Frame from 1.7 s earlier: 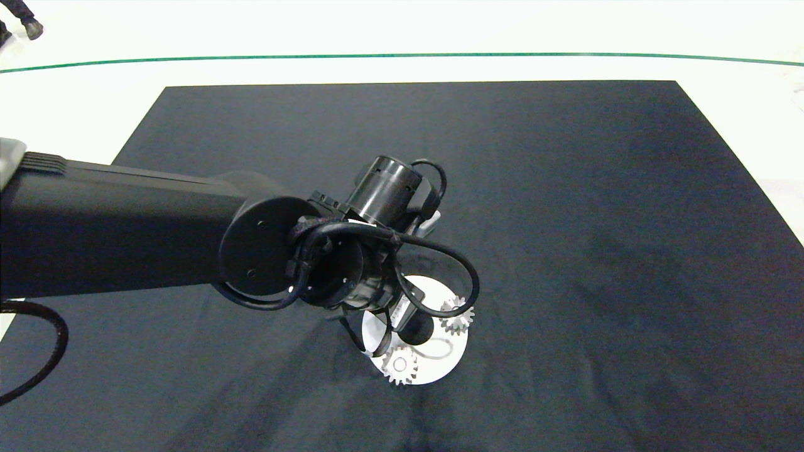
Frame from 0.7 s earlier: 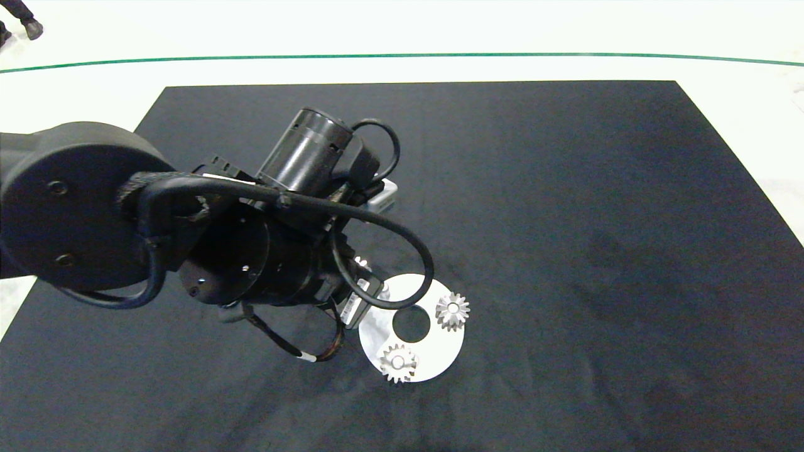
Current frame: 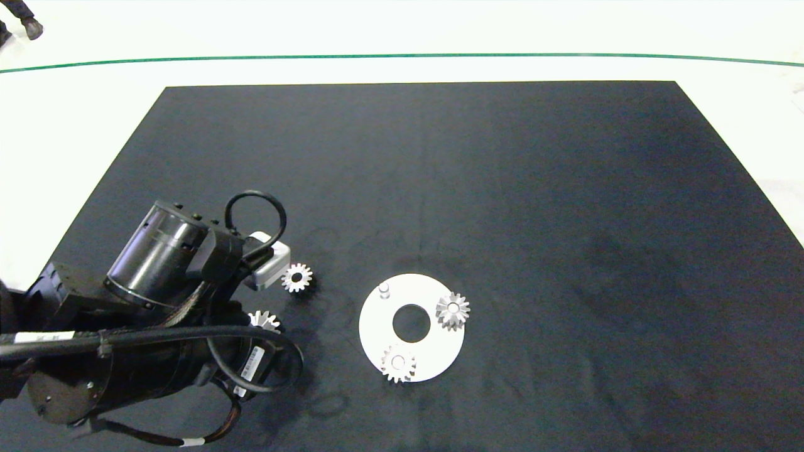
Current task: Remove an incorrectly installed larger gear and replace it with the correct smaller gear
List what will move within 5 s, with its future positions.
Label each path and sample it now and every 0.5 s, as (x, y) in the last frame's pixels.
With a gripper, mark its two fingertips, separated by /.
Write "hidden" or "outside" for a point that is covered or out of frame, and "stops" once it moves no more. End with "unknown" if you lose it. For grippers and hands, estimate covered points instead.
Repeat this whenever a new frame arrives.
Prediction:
larger silver gear: (261, 331) (255, 347) (249, 363) (245, 369) stops
robot's left gripper: (261, 334)/(261, 334) (246, 357)/(246, 357) (216, 341)/(278, 386) (222, 332)/(284, 376) (214, 222)/(289, 255) (213, 172)/(293, 206) (264, 243)/(332, 280) (268, 258)/(334, 295) (285, 267)/(346, 302) (264, 256)/(322, 289) (268, 264)/(326, 297)

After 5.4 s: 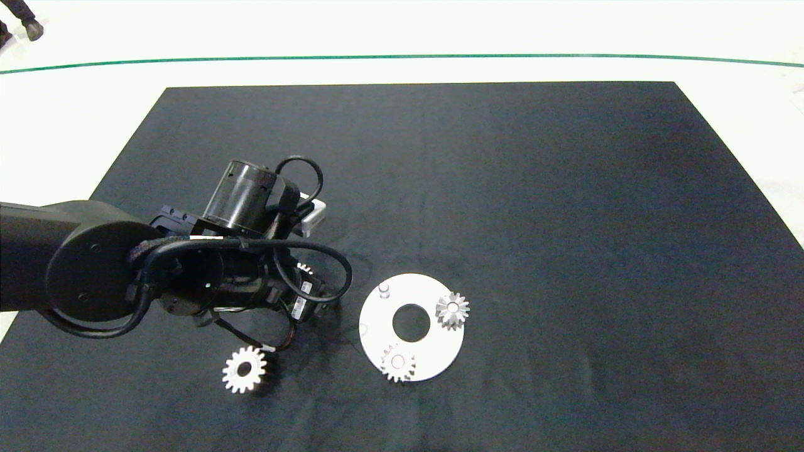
smaller silver gear: (298, 277) (298, 277) (298, 277) (299, 276) (301, 275) (302, 273) (343, 274) (387, 273) (388, 274) (382, 278) (383, 282)
robot's left gripper: (275, 267)/(329, 298) (280, 271)/(325, 297) (284, 273)/(321, 293) (289, 275)/(317, 290) (295, 279)/(315, 290) (297, 279)/(308, 284) (326, 273)/(330, 275) (388, 282)/(392, 285) (384, 276)/(387, 279) (376, 280)/(379, 283) (379, 285)/(382, 288)

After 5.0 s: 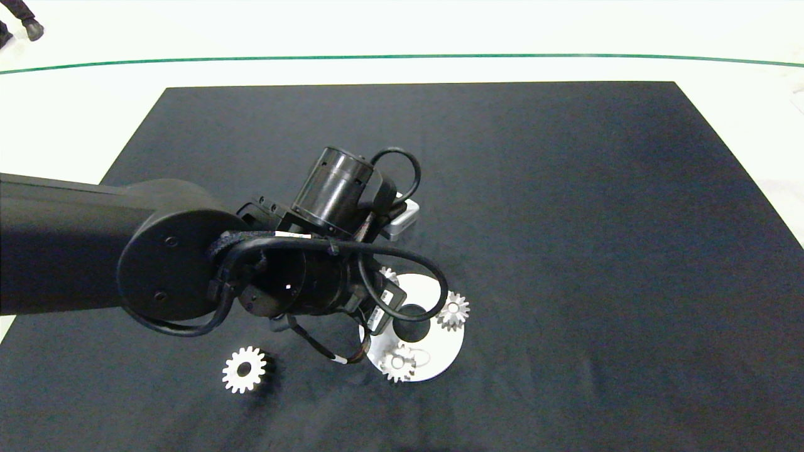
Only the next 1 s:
robot's left gripper: (379, 285)/(382, 288) (356, 267)/(409, 311) (353, 270)/(407, 314)

